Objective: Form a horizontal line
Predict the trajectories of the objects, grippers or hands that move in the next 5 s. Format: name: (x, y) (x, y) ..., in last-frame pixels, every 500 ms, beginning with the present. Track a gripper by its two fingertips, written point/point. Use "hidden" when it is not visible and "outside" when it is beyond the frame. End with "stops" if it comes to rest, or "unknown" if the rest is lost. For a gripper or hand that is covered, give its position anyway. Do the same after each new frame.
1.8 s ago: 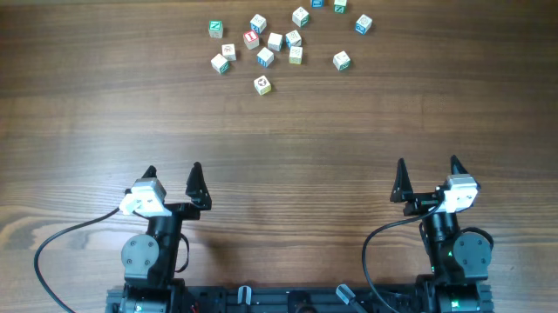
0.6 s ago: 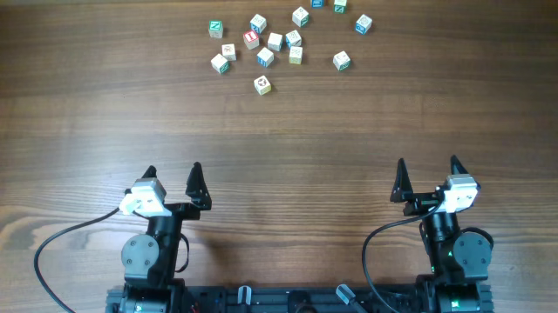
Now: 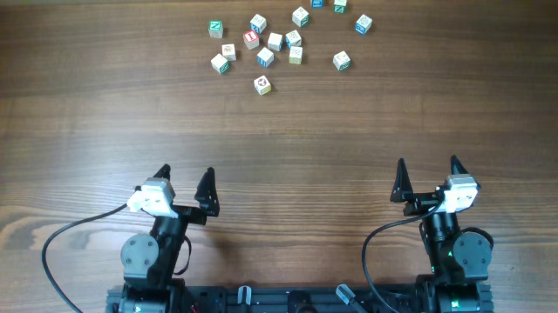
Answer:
robot's left gripper: (169, 166)/(210, 169) (169, 171)/(213, 175) (185, 167)/(227, 164) (197, 170)/(236, 164) (186, 100)/(228, 95) (219, 46)/(259, 51) (257, 55)/(287, 66) (254, 48)/(282, 58) (256, 43)/(282, 54) (259, 49)/(278, 57) (264, 47)/(273, 51)

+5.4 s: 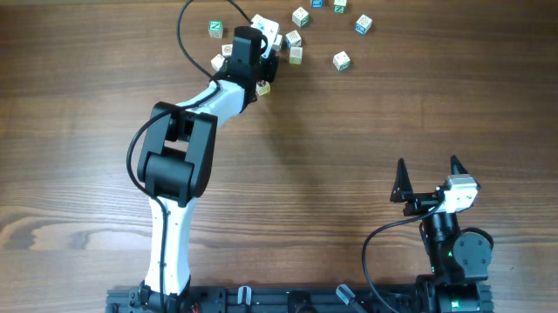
robot's left gripper: (265, 48)/(272, 51) (261, 29)/(270, 32) (269, 49)/(281, 53) (275, 85)/(284, 87) (269, 96)/(279, 96) (267, 110)/(277, 109) (268, 110)/(279, 109) (272, 115)/(286, 114) (271, 115)/(283, 114) stops

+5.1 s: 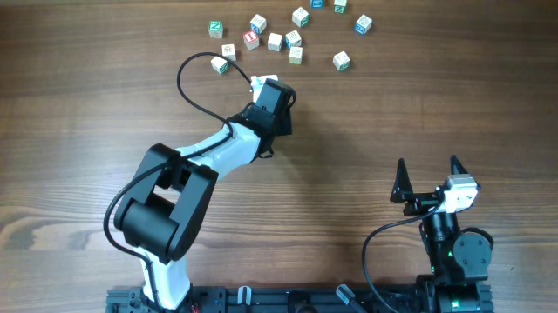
robot's left gripper: (268, 114)/(281, 114) (255, 112)/(293, 109) (223, 114)/(265, 110) (185, 132)/(228, 120) (194, 123)/(236, 110) (198, 118)/(239, 105) (183, 120)/(221, 100) stops
robot's right gripper: (402, 160)/(451, 156) (402, 160)/(451, 156) (402, 160)/(451, 156) (401, 159)/(447, 157) (410, 155)/(422, 160) (383, 130)/(409, 141) (373, 88)/(409, 97) (339, 82)/(377, 84) (332, 56)/(368, 53) (324, 64)/(343, 60) (333, 63)/(344, 61)

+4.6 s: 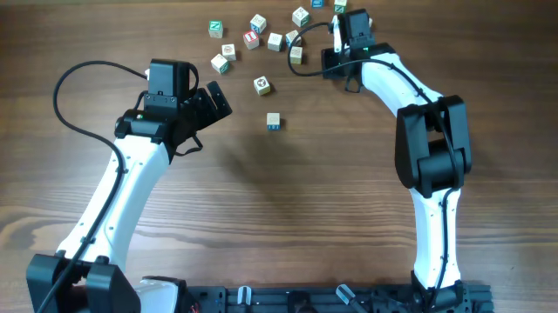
robot's left gripper: (186, 119)/(223, 100) (186, 119)/(223, 100) (186, 115)/(223, 96) (186, 117)/(223, 97) (175, 118)/(212, 98) stops
robot's right gripper: (326, 62)/(344, 59) (335, 64)/(344, 63) (347, 72)/(358, 71) (375, 90)/(388, 90) (365, 94)/(378, 95) (305, 110)/(316, 110) (295, 113)/(305, 114) (294, 121)/(304, 121) (290, 121)/(305, 121) (296, 109)/(304, 109) (317, 116)/(317, 116)

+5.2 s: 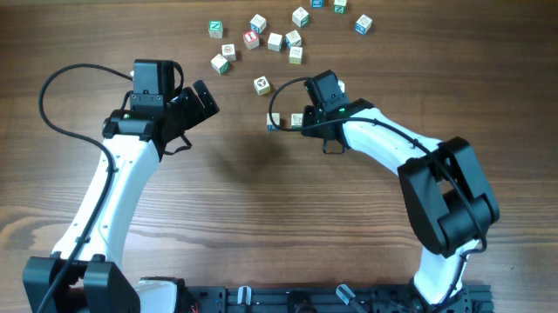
white and green letter block: (297, 122) (294, 121) (291, 121) (288, 121) (286, 121) stops
robot's right gripper: (316, 123)/(316, 123) (307, 122)/(308, 122) (300, 121)/(300, 121) (296, 118)/(296, 118) (296, 118)/(297, 118) (293, 113)/(293, 113) (295, 110)/(295, 110) (300, 111)/(300, 111) (298, 112)/(298, 112) (298, 118)/(298, 118) (292, 114)/(292, 114)

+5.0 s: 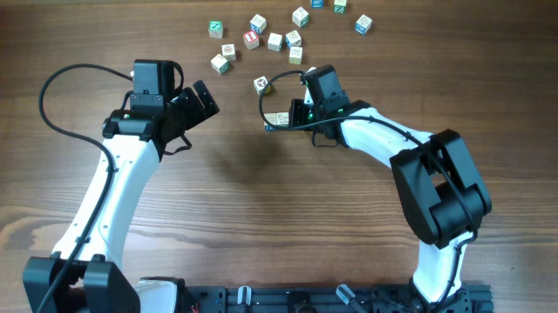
robot's left gripper: (173, 121)/(210, 100) (196, 115)/(196, 114) (237, 121)/(237, 121) (257, 119)/(257, 119) (268, 122)/(268, 122) (267, 120)/(267, 120) stops
robot's right gripper: (293, 114)/(293, 114) (310, 109)/(310, 109) (312, 113)/(313, 113) (302, 122)/(302, 122) (296, 121)/(296, 121) stops

